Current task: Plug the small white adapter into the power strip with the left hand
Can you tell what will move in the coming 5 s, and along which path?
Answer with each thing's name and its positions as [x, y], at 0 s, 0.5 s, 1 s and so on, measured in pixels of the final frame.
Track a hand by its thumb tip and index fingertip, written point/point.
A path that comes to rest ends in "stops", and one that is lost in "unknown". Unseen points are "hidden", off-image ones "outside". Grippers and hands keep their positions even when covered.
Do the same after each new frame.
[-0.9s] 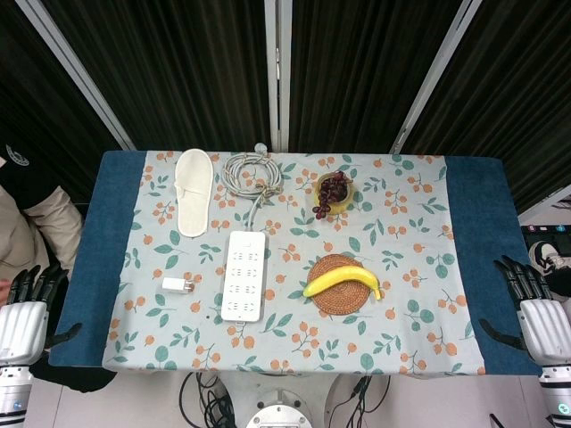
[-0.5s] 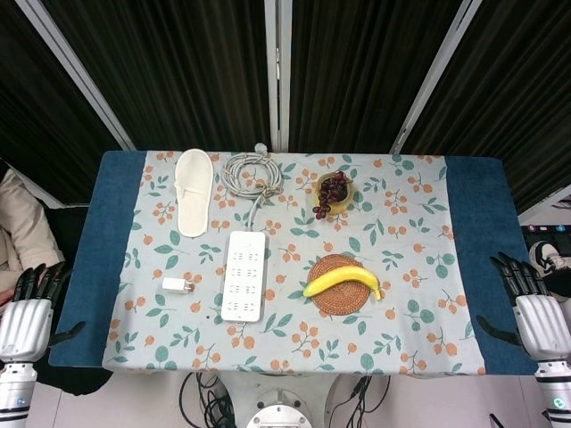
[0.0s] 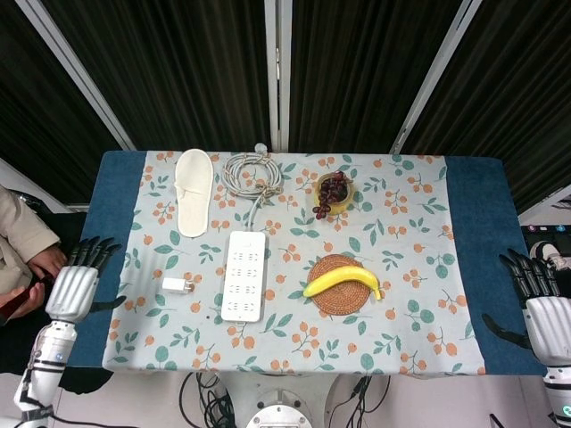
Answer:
small white adapter: [176, 285] [176, 285] [179, 285] [197, 288] [212, 291] [211, 290] [210, 290] [210, 289] [205, 282] [213, 266] [229, 263]
left robot hand: [126, 297]/[121, 245] [156, 282]/[158, 236] [167, 281]/[171, 236] [185, 284]/[192, 240] [202, 289]/[213, 245] [206, 297]/[214, 262] [208, 300]/[214, 275] [211, 298]/[215, 280] [208, 290]/[209, 274] [219, 276]/[222, 261] [234, 274]/[239, 258]
right robot hand: [483, 314]/[499, 255] [479, 312]/[495, 254] [479, 312]/[495, 254] [484, 313]/[501, 254] [491, 315]/[509, 257] [497, 310]/[518, 251] [501, 309]/[523, 249] [500, 311]/[522, 251] stops
human hand on the left: [24, 287]/[42, 284] [29, 277]/[54, 281] [34, 279]/[63, 283] [54, 282]/[68, 292] [62, 281]/[69, 288] [62, 284]/[69, 290] [64, 285]/[69, 291] [66, 280]/[70, 287] [65, 282]/[70, 287] stops
human hand on the right: [43, 277]/[58, 276] [39, 271]/[59, 271] [37, 277]/[46, 273] [24, 268]/[37, 272] [20, 266]/[39, 273] [20, 266]/[38, 272] [17, 266]/[33, 270] [14, 268]/[27, 271] [26, 273]/[45, 279] [32, 275]/[51, 280] [37, 268]/[53, 274]

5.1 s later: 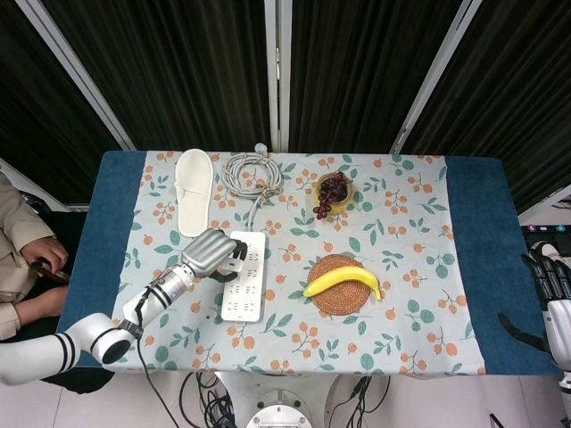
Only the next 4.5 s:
left robot hand: [237, 274]/[243, 259] [236, 276]/[241, 260] [236, 276]/[241, 260] [236, 277]/[241, 262] [236, 278]/[241, 263] [236, 276]/[240, 261] [236, 277]/[244, 258] [231, 282]/[252, 239] [171, 253]/[175, 200] [69, 302]/[53, 249]
right robot hand: [499, 314]/[521, 255] [500, 314]/[523, 255] [501, 315]/[524, 255] [501, 314]/[525, 256] [502, 315]/[527, 256] [503, 315]/[528, 256] [504, 316]/[530, 257] [506, 317]/[532, 259] [502, 316]/[524, 256] [491, 316]/[507, 257]
human hand on the right: [37, 267]/[54, 272] [44, 268]/[60, 276] [50, 272]/[64, 276] [52, 271]/[69, 275] [51, 273]/[70, 274] [55, 271]/[69, 272] [58, 269]/[71, 271] [57, 268]/[70, 271] [54, 270]/[67, 273] [53, 272]/[66, 268]

